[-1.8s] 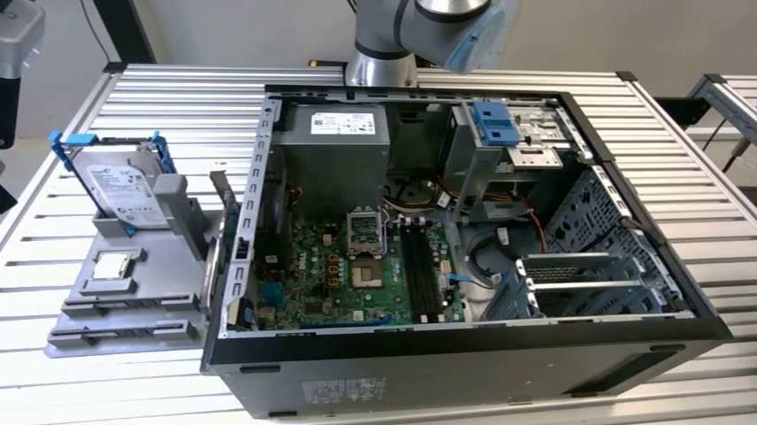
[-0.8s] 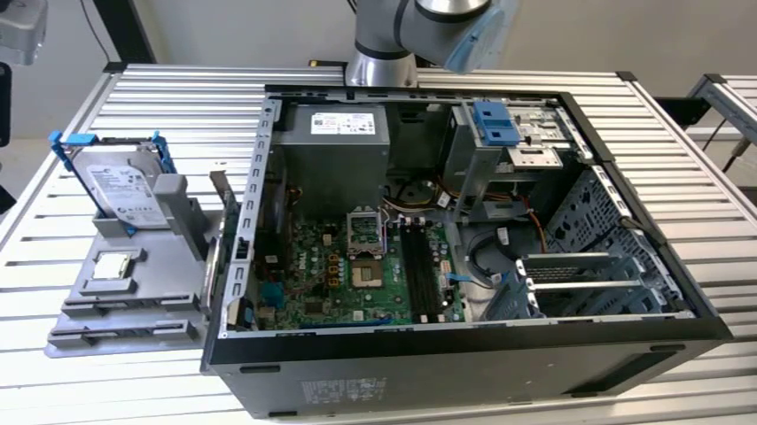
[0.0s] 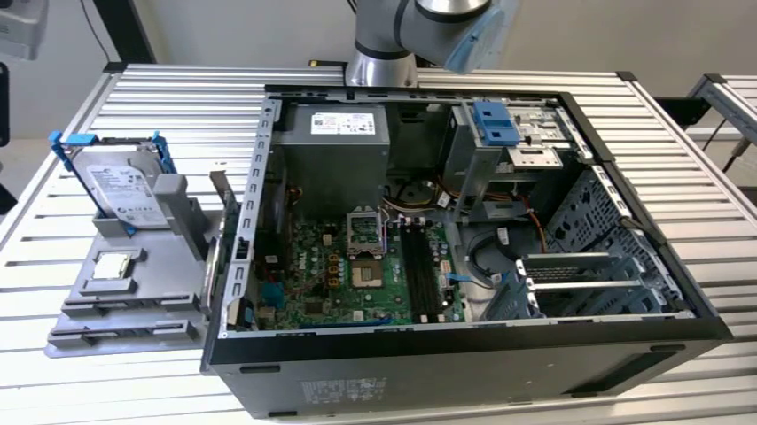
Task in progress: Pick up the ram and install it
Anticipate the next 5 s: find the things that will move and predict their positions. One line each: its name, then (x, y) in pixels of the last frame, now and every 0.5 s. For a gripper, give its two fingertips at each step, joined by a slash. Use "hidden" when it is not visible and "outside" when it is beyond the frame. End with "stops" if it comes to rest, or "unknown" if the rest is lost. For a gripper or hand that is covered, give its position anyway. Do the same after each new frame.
gripper: outside outside outside (3, 209)/(3, 209) (5, 210)/(5, 210) (5, 210)/(5, 210) (5, 210)/(5, 210) (7, 210)/(7, 210) stops

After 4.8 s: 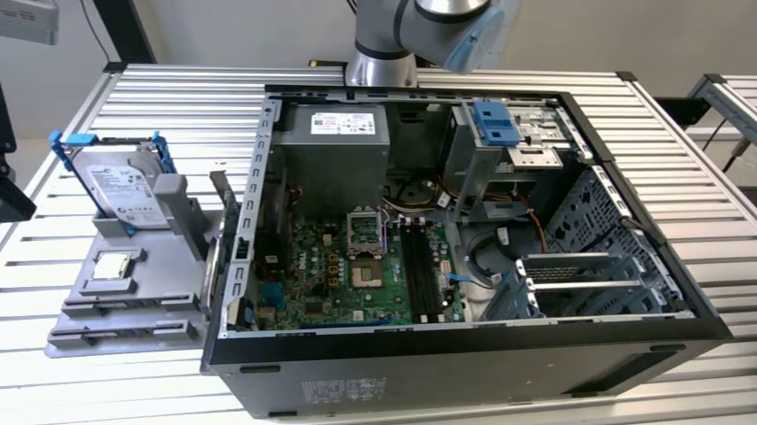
gripper: (10, 214)/(10, 214) (10, 214)/(10, 214) (10, 214)/(10, 214) (11, 214)/(11, 214) (16, 219)/(16, 219) (23, 226)/(23, 226) (30, 232)/(30, 232) (35, 238)/(35, 238) stops

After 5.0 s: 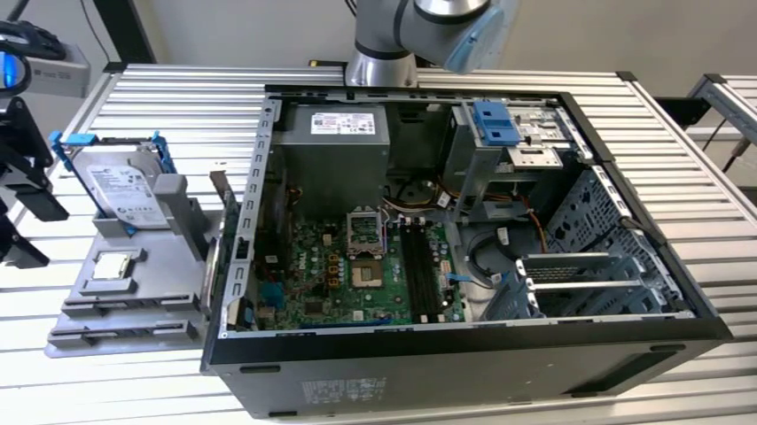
gripper: (40, 242)/(40, 242) (44, 245)/(44, 245) (48, 250)/(48, 250) (52, 253)/(52, 253) (55, 256)/(55, 256) (58, 259)/(58, 259) (59, 260)/(59, 260) (59, 260)/(59, 260) (61, 262)/(61, 262) stops

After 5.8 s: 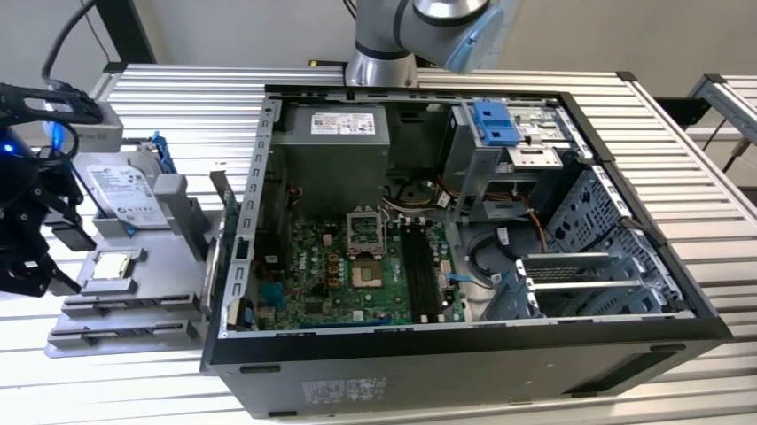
gripper: (71, 271)/(71, 271) (74, 276)/(74, 276) (76, 285)/(76, 285) (78, 289)/(78, 289) (78, 290)/(78, 290) (78, 290)/(78, 290) (80, 292)/(80, 292) (83, 295)/(83, 295) (87, 300)/(87, 300) (91, 305)/(91, 305) (94, 309)/(94, 309)

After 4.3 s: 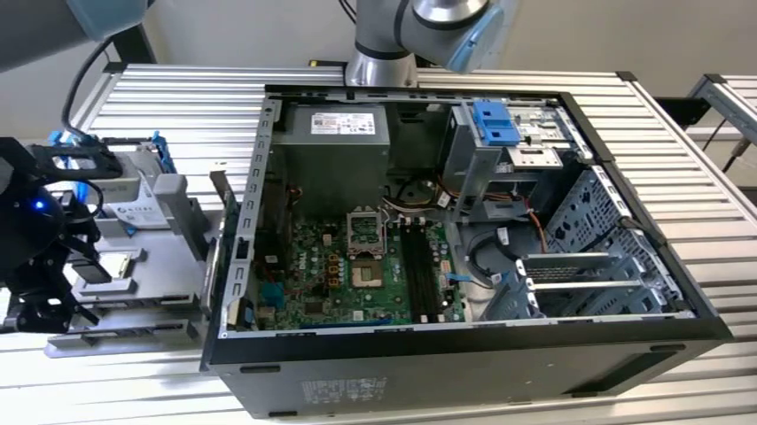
gripper: (89, 304)/(89, 304) (92, 308)/(92, 308) (96, 311)/(96, 311) (99, 315)/(99, 315) (102, 319)/(102, 319) (104, 326)/(104, 326) (105, 331)/(105, 331) (108, 334)/(108, 334) stops

